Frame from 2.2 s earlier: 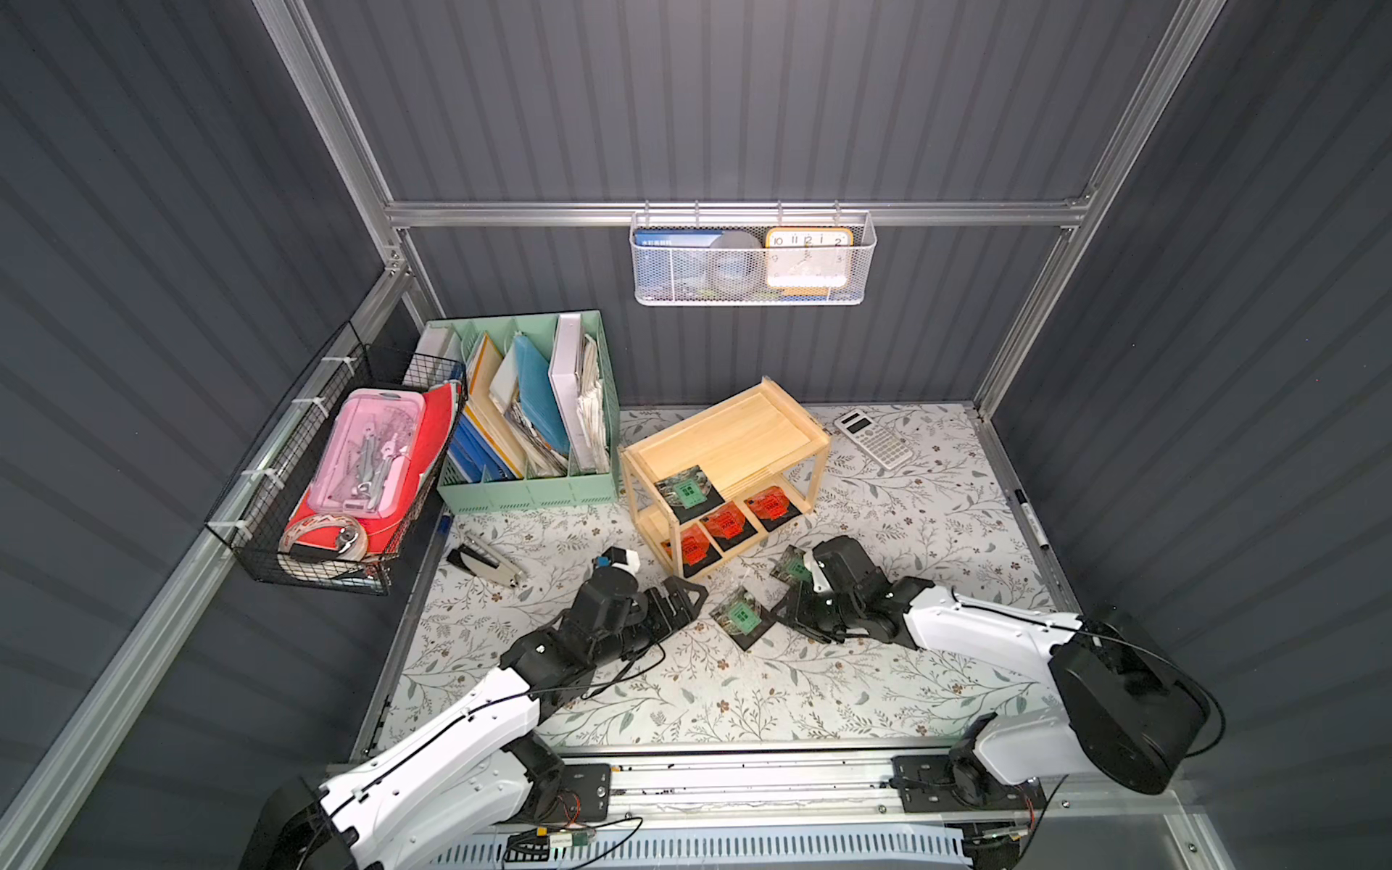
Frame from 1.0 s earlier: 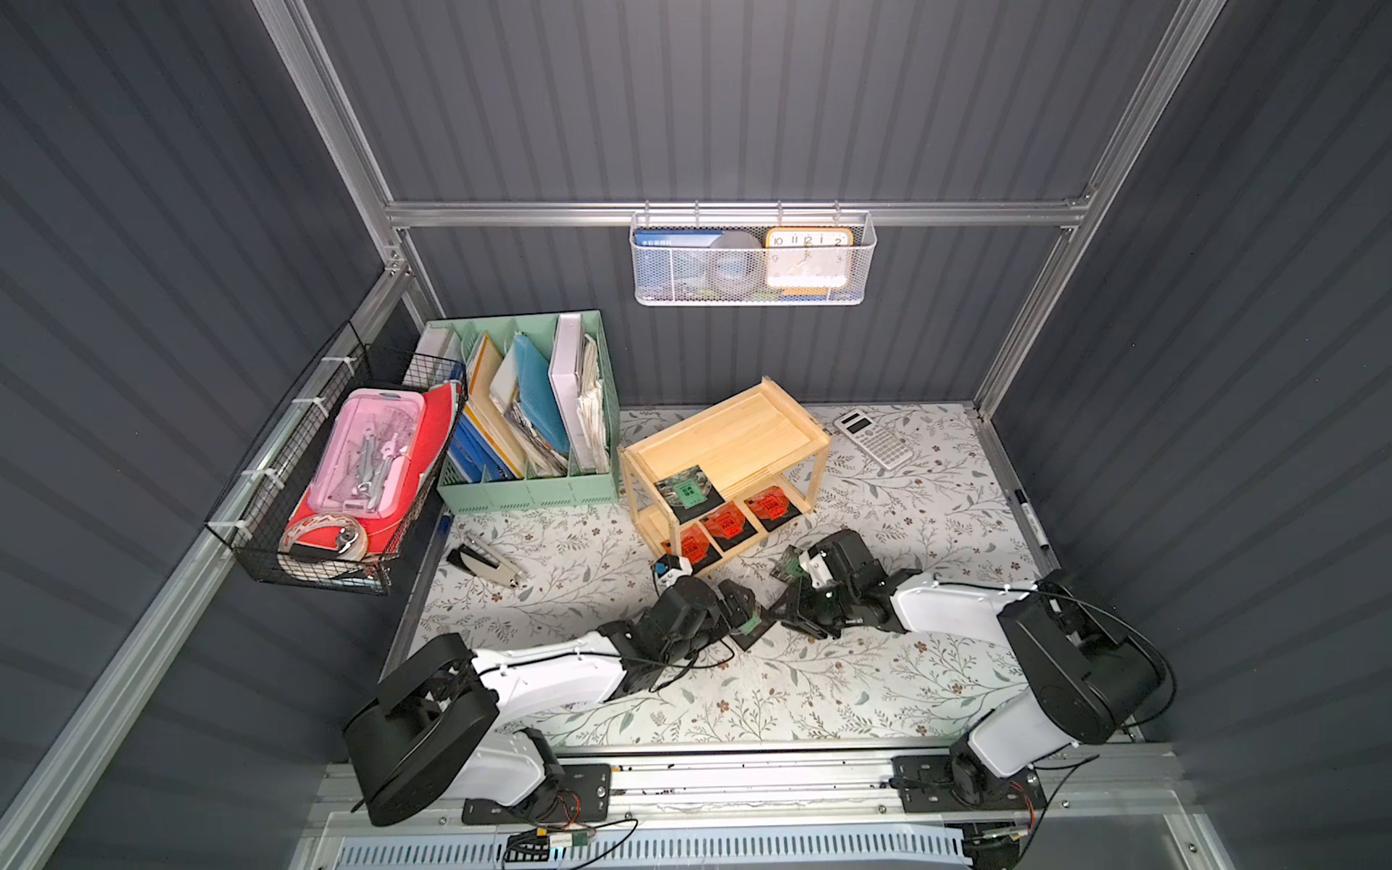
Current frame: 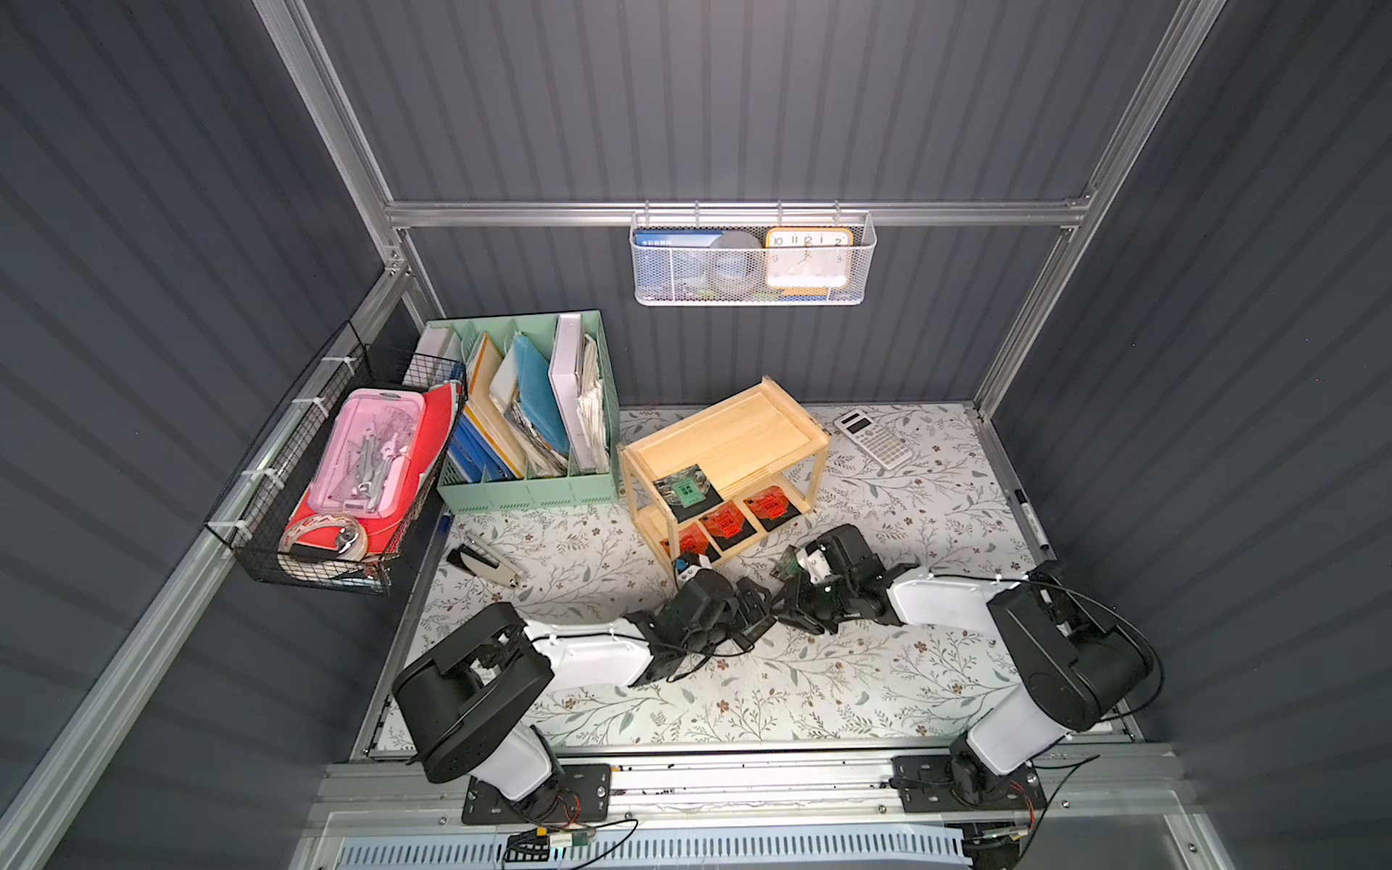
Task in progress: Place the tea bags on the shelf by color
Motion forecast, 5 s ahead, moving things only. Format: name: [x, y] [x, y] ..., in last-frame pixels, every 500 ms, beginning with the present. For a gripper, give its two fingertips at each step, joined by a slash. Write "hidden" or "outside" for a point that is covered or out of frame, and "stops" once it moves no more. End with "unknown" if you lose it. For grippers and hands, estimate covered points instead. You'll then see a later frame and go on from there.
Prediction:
green tea bag: [744, 618] [744, 618] [744, 618] [746, 616] [754, 612] [781, 601] [796, 567] [782, 515] [766, 484] [751, 464] [740, 455]
robot's left gripper: [732, 621]/[770, 596] [731, 625]/[768, 598] [731, 625]/[768, 598] [731, 625]/[768, 599] [722, 617]/[759, 588] [699, 612]/[736, 582] [676, 618]/[713, 586] [655, 622]/[692, 588] [636, 609]/[675, 578] [620, 597]/[664, 570] [612, 592]/[657, 568]
robot's right gripper: [766, 611]/[779, 618] [764, 611]/[776, 618] [760, 610]/[767, 615] [761, 611]/[761, 611] [768, 603]/[768, 603] [796, 597]/[796, 597] [816, 564]/[816, 564] [804, 513]/[804, 513] [788, 484]/[788, 484] [766, 465]/[766, 465] [752, 453]/[752, 453]

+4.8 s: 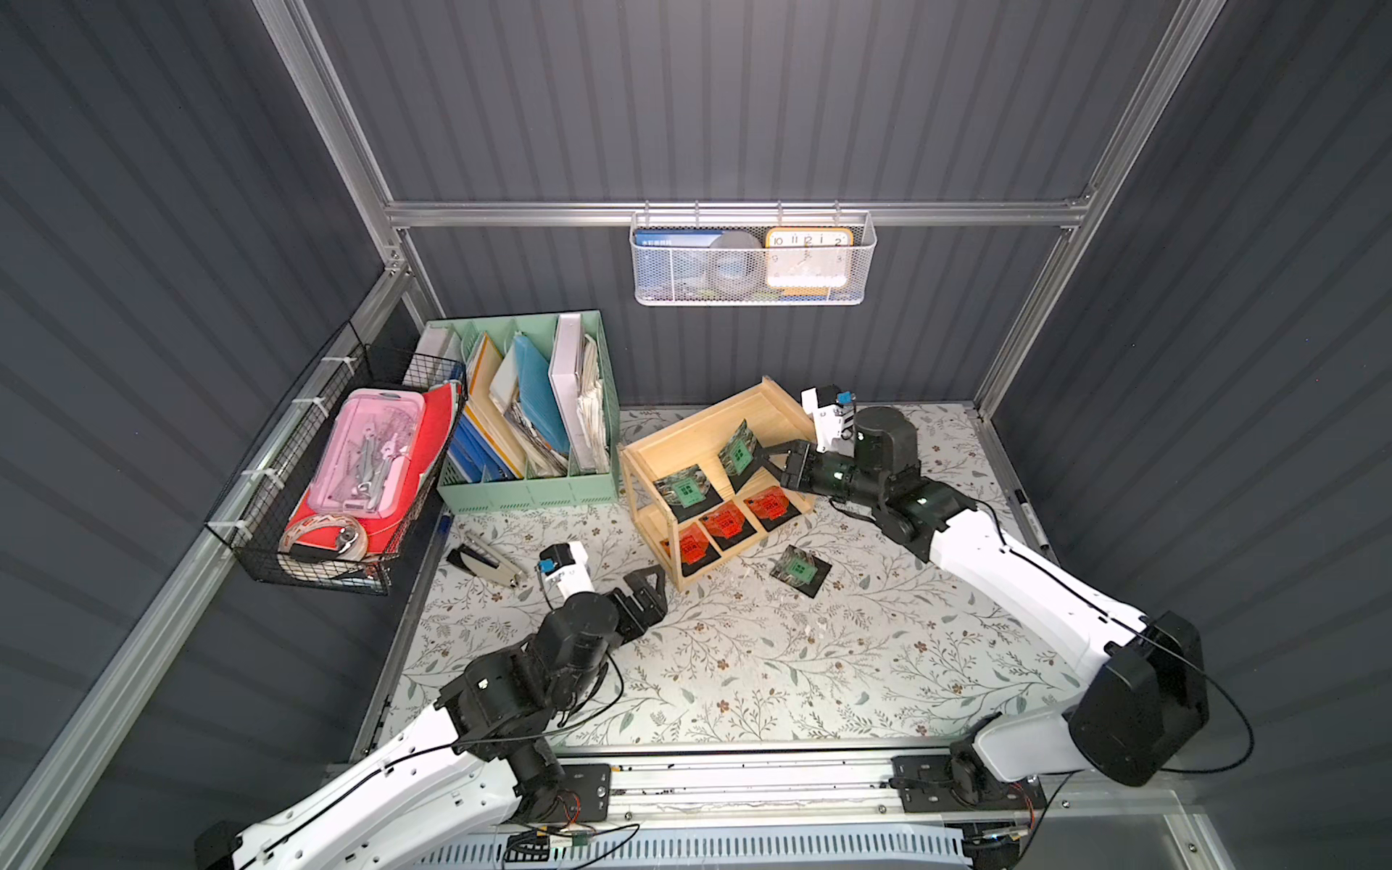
robot's left gripper: [615, 594]/[660, 569] [611, 592]/[657, 567] [611, 592]/[657, 567] [611, 592]/[657, 567] [610, 592]/[656, 568] [608, 593]/[654, 568] [607, 593]/[654, 568] [608, 593]/[654, 568] [614, 593]/[661, 569] [633, 593]/[680, 573] [676, 601]/[724, 590]
robot's right gripper: [756, 455]/[756, 455] [752, 458]/[752, 458] [758, 462]/[758, 462] [757, 464]/[757, 464] [757, 465]/[757, 465] [756, 464]/[756, 464] [756, 460]/[761, 463] [757, 459]/[765, 464] [766, 453]/[778, 460] [783, 460]/[801, 470] [822, 520]/[842, 530]

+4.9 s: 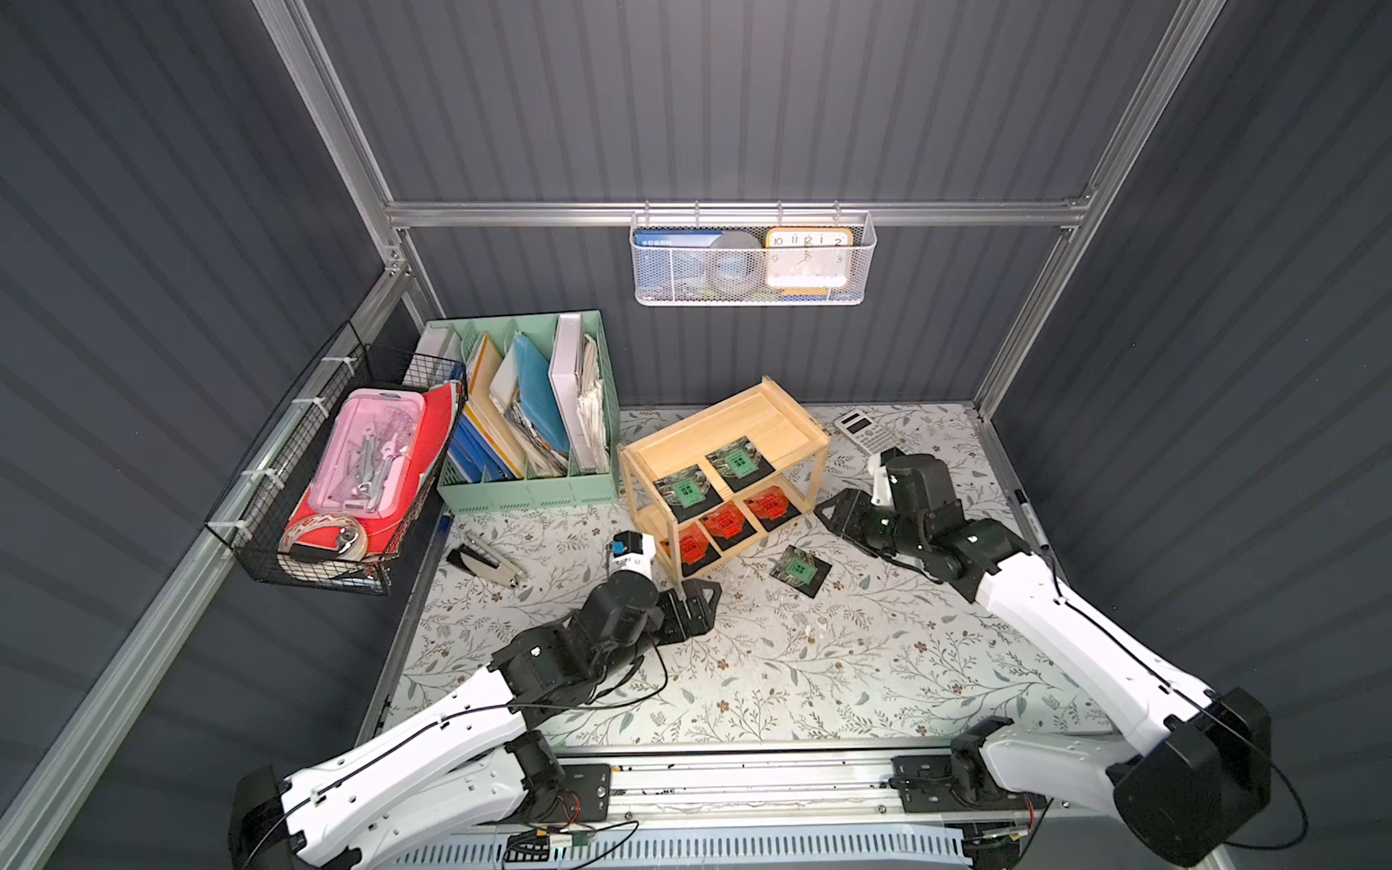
robot's left gripper: [670, 598]/[718, 587] [695, 598]/[739, 584] [716, 603]/[758, 583] [728, 603]/[772, 583] [742, 600]/[787, 580] [754, 599]/[799, 580] [765, 600]/[811, 582] [775, 601]/[821, 585] [776, 589]/[819, 571] stops
robot's right gripper: [816, 509]/[835, 520] [822, 539]/[841, 550] [819, 559]/[836, 570] [807, 549]/[823, 560] [800, 543]/[815, 554] [796, 549]/[810, 560] [791, 561]/[804, 571] [802, 561]/[815, 571] [813, 579]/[827, 591] stops

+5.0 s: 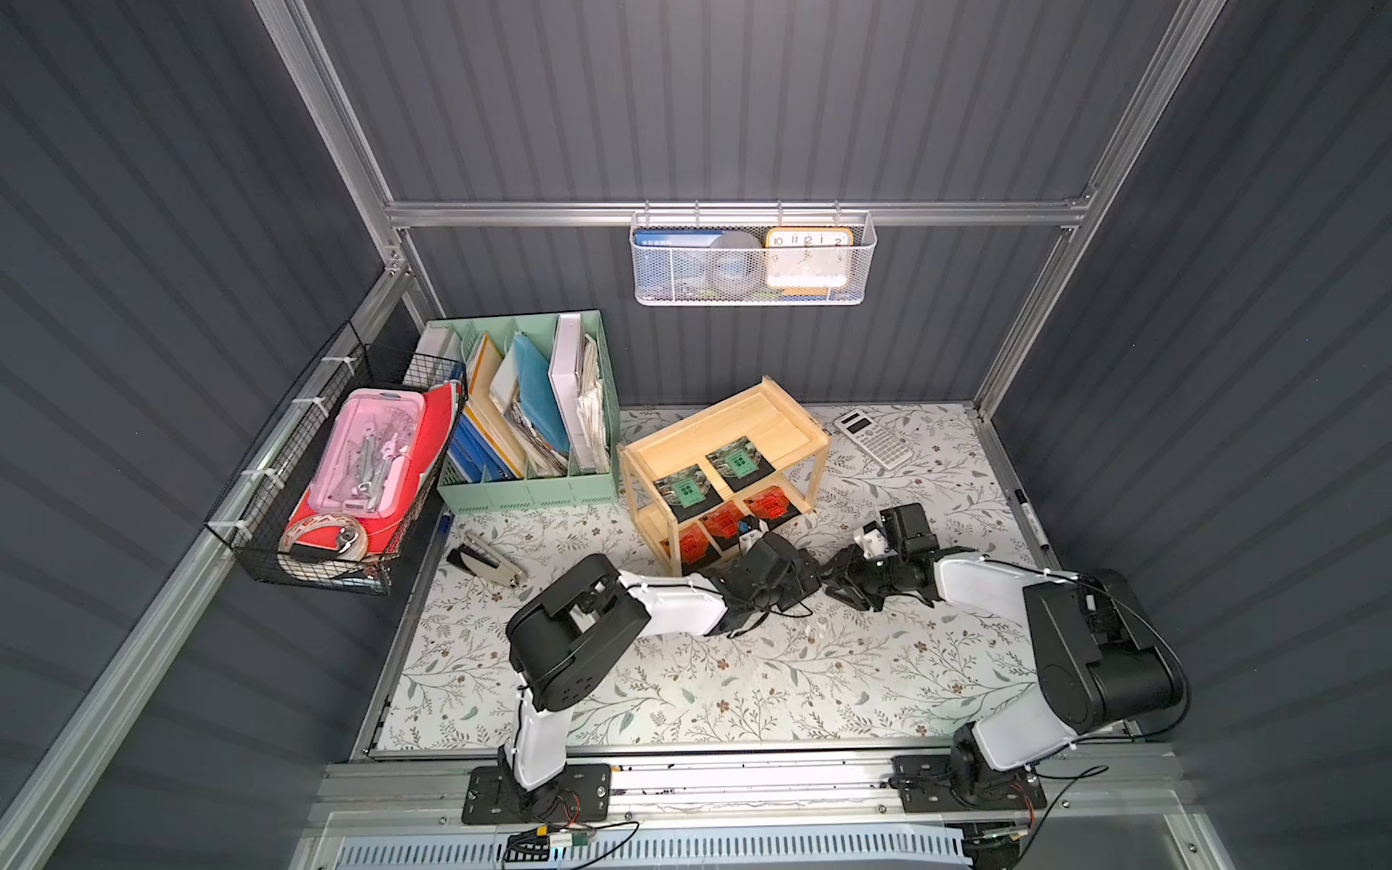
green tea bag: hidden hidden hidden hidden hidden [818, 571] [830, 545] [835, 498] [825, 454] [810, 432] [796, 428]
robot's left gripper: [777, 585]/[820, 568] [778, 585]/[820, 568] [778, 586]/[821, 569] [779, 586]/[821, 569] [775, 586]/[819, 569] [771, 568]/[817, 551] [761, 574]/[808, 559] [729, 582]/[776, 568] [713, 589]/[759, 574] [705, 594]/[751, 577] [701, 596]/[747, 578]
robot's right gripper: [813, 577]/[826, 590] [808, 580]/[817, 590] [805, 576]/[810, 583] [806, 581]/[807, 581] [813, 573]/[813, 573] [834, 562]/[834, 562] [849, 542]/[849, 542] [856, 491]/[856, 491] [845, 447]/[845, 447] [827, 425]/[828, 425] [813, 421]/[813, 421]

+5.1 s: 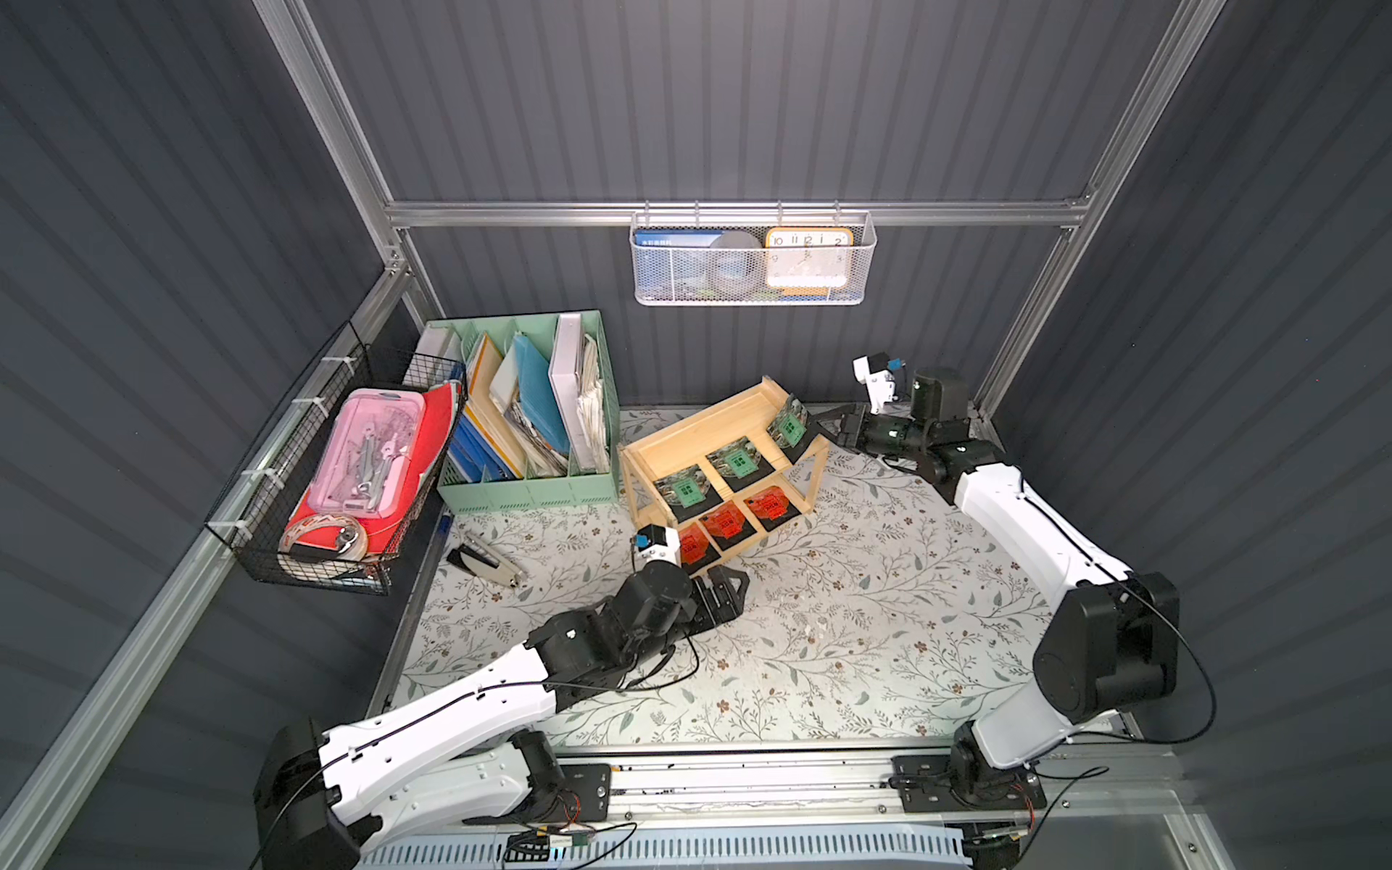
robot's left gripper: [700, 596]/[746, 578] [696, 598]/[742, 578] [694, 599]/[740, 580] [694, 600]/[739, 580] [693, 601]/[738, 581] [693, 601]/[738, 581] [691, 599]/[737, 579] [669, 601]/[714, 580] [626, 605]/[675, 580] [592, 578]/[648, 555] [558, 544]/[613, 522]
robot's right gripper: [808, 422]/[808, 422] [798, 423]/[798, 423] [801, 426]/[801, 426] [802, 428]/[805, 429] [803, 424]/[808, 427] [806, 424]/[812, 427] [809, 423]/[816, 427] [828, 450]/[853, 460] [849, 524]/[886, 531] [861, 552]/[904, 558] [878, 548]/[928, 557]

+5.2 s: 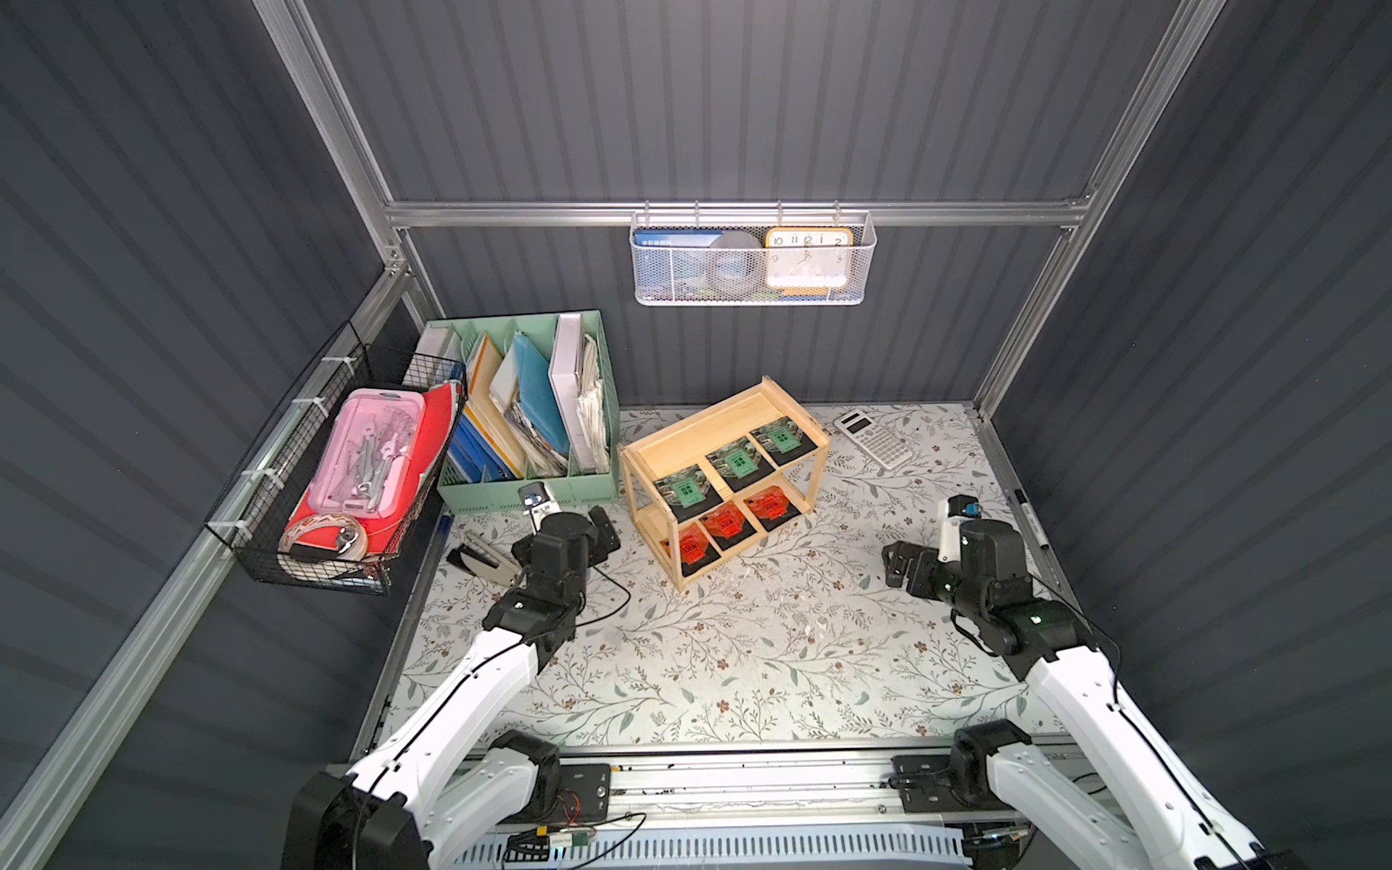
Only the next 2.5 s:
robot's left gripper: [545, 531]/[598, 509] [515, 514]/[566, 498] [525, 504]/[574, 494] stops
robot's right gripper: [884, 551]/[937, 558] [894, 540]/[948, 546] [895, 526]/[947, 531] [892, 519]/[942, 523] stops

